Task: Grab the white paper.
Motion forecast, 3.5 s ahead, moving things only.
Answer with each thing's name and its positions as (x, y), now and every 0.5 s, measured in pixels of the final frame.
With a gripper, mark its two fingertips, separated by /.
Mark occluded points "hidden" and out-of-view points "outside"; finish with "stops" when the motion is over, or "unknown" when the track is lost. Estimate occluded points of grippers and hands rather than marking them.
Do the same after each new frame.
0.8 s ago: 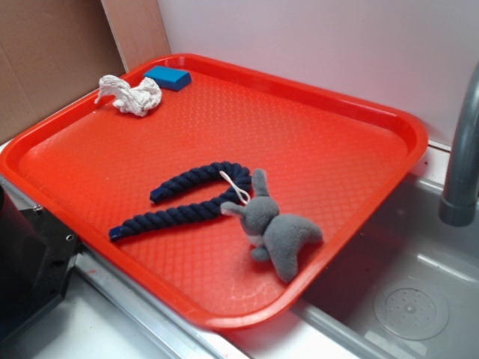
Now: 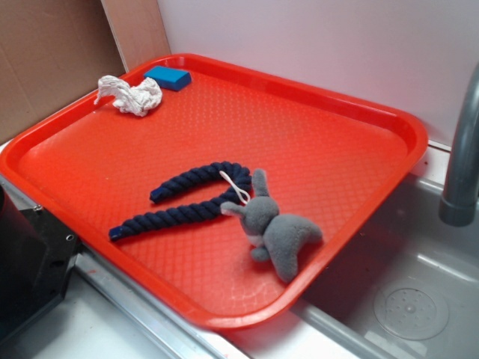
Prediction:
crumpled white paper: (131, 95) (131, 95) (131, 95) (131, 95) (132, 95) (134, 96) (112, 94) (103, 60)
robot's right gripper: (2, 5)/(56, 3) (27, 36)/(92, 14) (67, 81)/(118, 55) (99, 102)/(140, 82) (108, 110)/(148, 92) (115, 107)/(135, 97) (113, 88)/(126, 85) (129, 46)/(142, 45)

